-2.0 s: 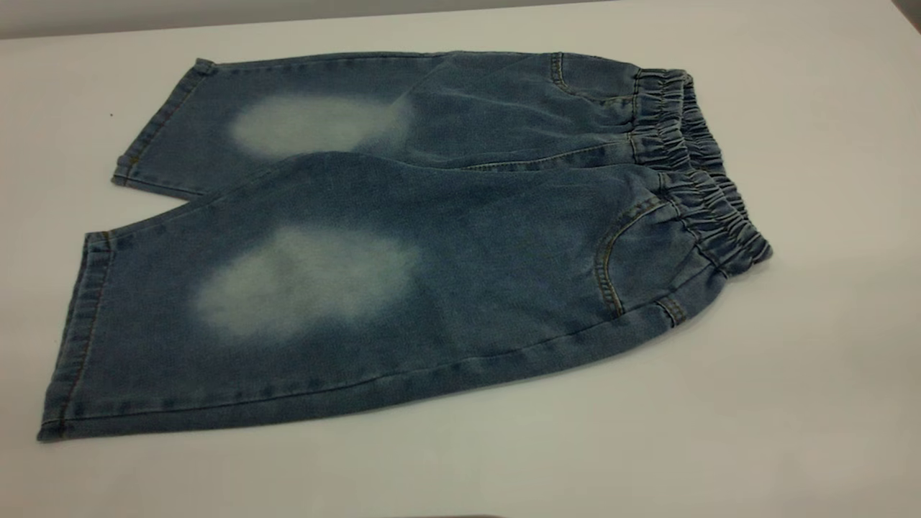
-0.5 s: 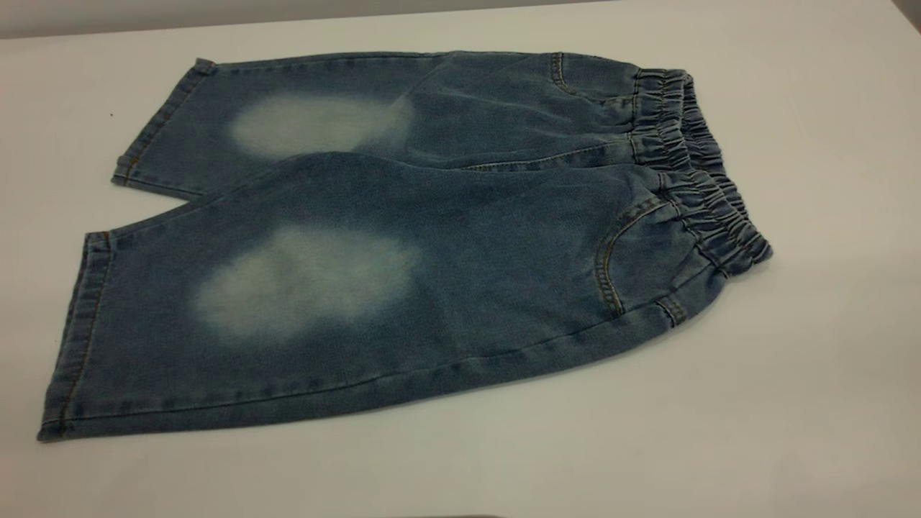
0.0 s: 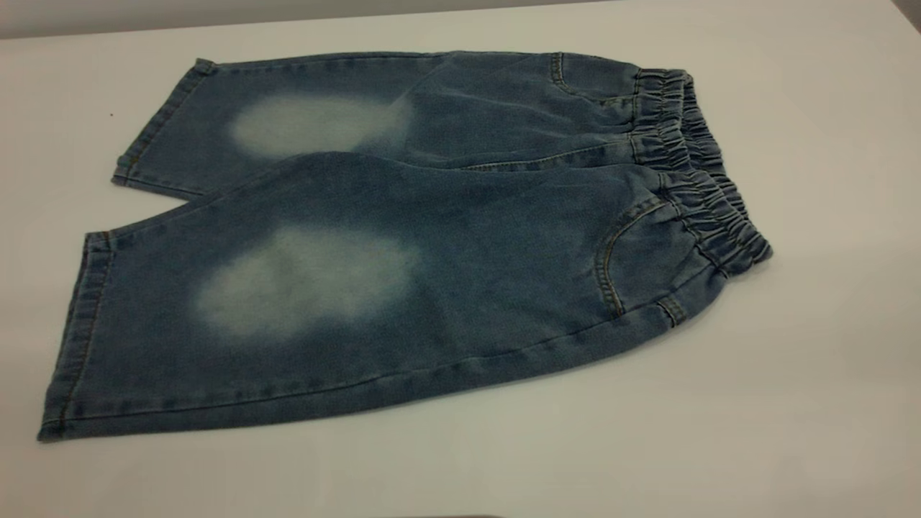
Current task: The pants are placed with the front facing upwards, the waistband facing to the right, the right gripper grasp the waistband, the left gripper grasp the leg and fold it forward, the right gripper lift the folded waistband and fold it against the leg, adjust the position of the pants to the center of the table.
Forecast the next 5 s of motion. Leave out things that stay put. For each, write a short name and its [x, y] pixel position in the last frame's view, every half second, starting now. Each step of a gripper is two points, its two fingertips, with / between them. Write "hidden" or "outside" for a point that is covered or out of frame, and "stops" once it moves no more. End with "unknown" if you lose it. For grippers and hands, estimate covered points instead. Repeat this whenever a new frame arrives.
blue denim pants: [397, 235] [397, 235] [397, 235] [397, 235] [397, 235] [397, 235] [389, 234] [382, 232] stops
left gripper: outside outside outside outside outside outside outside outside [71, 345]/[0, 360] [100, 399]/[4, 418] [94, 430]/[17, 446]
right gripper: outside outside [878, 88]/[920, 115] [799, 156]/[859, 181] [721, 224]/[798, 247] [693, 255]/[778, 275] [676, 246]/[734, 263] [687, 230]/[706, 238] [688, 207]/[707, 214] stops

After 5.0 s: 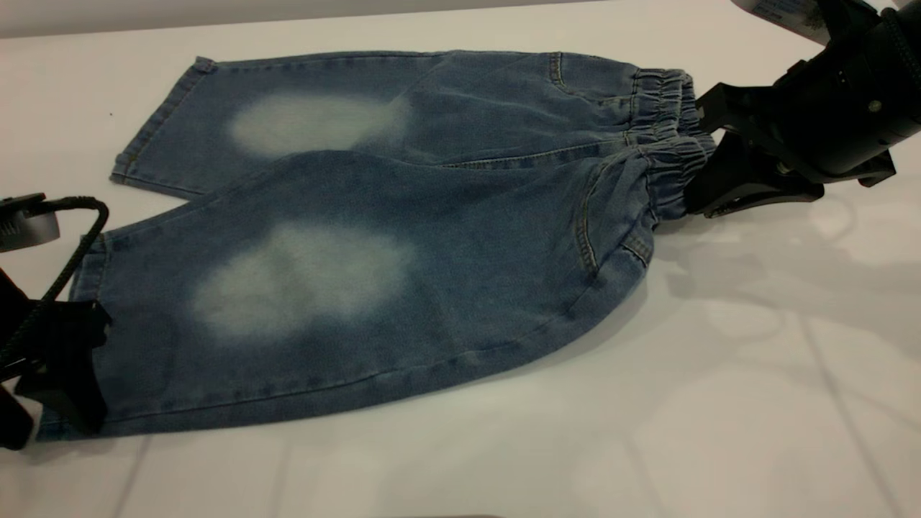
blue denim pants: [378, 230] [376, 226] [399, 205] [438, 185] [439, 189] [439, 190] [431, 193] [410, 198] [385, 189] [377, 161] [395, 151]
left gripper: [94, 430]/[17, 446] [62, 405]/[41, 409] [32, 262]/[13, 266] [39, 129]/[21, 136] [69, 128]/[46, 136] [69, 131]/[46, 140] [69, 131]/[46, 140] [69, 131]/[46, 140] [69, 116]/[47, 124] [82, 63]/[63, 71] [119, 22]/[101, 30]
right gripper: [688, 207]/[707, 214] [689, 176]/[706, 185] [700, 104]/[715, 114] [703, 99]/[726, 109] [685, 172]/[740, 191] [680, 253]/[768, 280] [673, 276]/[742, 295] [660, 262]/[696, 273] [646, 203]/[663, 213] [674, 122]/[690, 133] [736, 77]/[750, 88]

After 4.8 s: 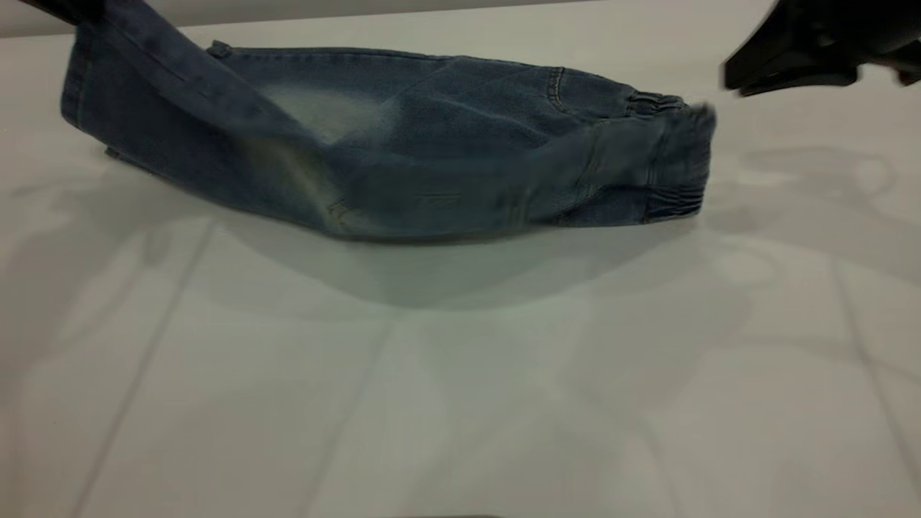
blue denim pants: [386, 141] [407, 164] [407, 165] [407, 166] [406, 168] [402, 168] [386, 164] [371, 150] [384, 126] [389, 116] [389, 116]
left gripper: [101, 16]/[83, 24] [144, 30]/[127, 39] [145, 32]/[128, 41] [146, 34]/[129, 43] [147, 35]/[129, 44] [147, 36]/[129, 45] [147, 39]/[129, 48] [147, 32]/[129, 40] outside outside outside
right gripper: [727, 83]/[741, 94] [747, 72]/[762, 84] [710, 158]/[751, 181] [672, 244]/[741, 278] [652, 290]/[713, 319] [639, 304]/[675, 320] [606, 256]/[626, 269] [579, 179]/[597, 192] [633, 94]/[647, 107] [678, 61]/[691, 70] [665, 62]/[688, 75]

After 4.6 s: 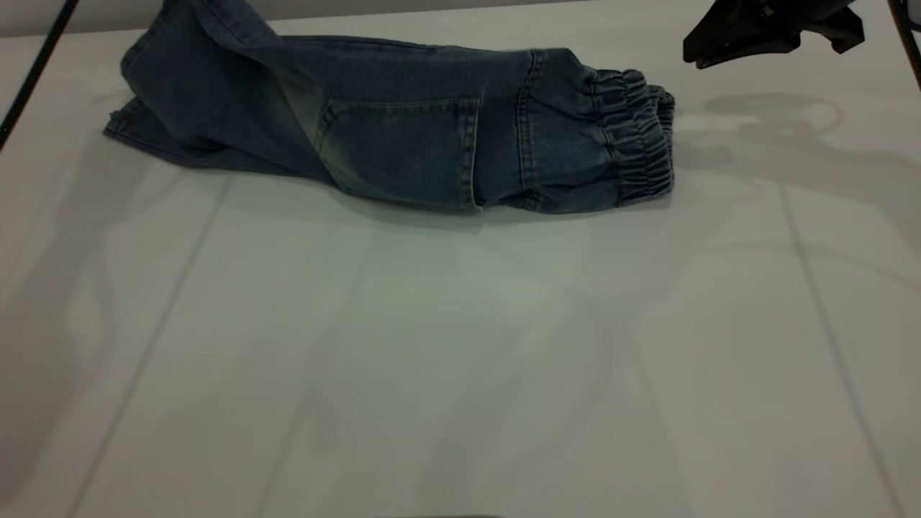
blue denim pants: [389, 115] [389, 116] [389, 117] [390, 118] [390, 118] [390, 118] [386, 117] [394, 117] [453, 106] [493, 98] [487, 94]
left gripper: outside outside outside outside outside outside [318, 3]/[273, 0] [386, 91]/[337, 70] [444, 132]/[391, 102] [454, 116]/[400, 81] [404, 66]/[349, 35]
right gripper: [685, 58]/[698, 66] [660, 64]/[685, 78] [636, 70]/[672, 89] [611, 76]/[660, 100] [638, 143]/[712, 187] [614, 148]/[675, 198] [589, 135]/[639, 189] [618, 142]/[644, 162] [653, 57]/[676, 71] [676, 0]/[696, 11] outside

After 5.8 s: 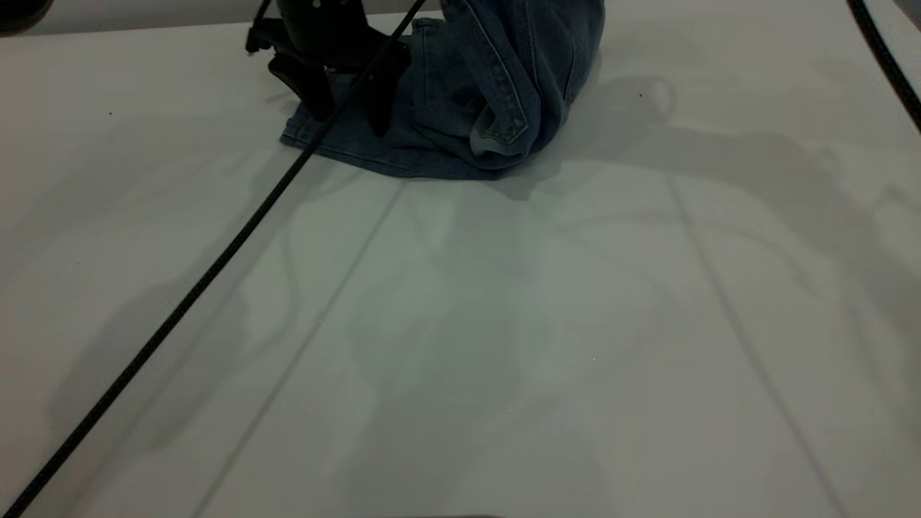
blue denim pants: [460, 88] [452, 91] [443, 94] [429, 94] [420, 92] [417, 94] [425, 101] [442, 107] [442, 107] [430, 119] [429, 121]
left gripper: [381, 134]/[322, 118] outside outside outside outside [434, 102]/[399, 88] [460, 116]/[411, 100] [458, 66]/[399, 37] [475, 105]/[415, 83] [478, 120]/[414, 101] outside
right gripper: outside outside [383, 29]/[397, 37] [355, 4]/[419, 39] outside outside outside outside outside outside outside

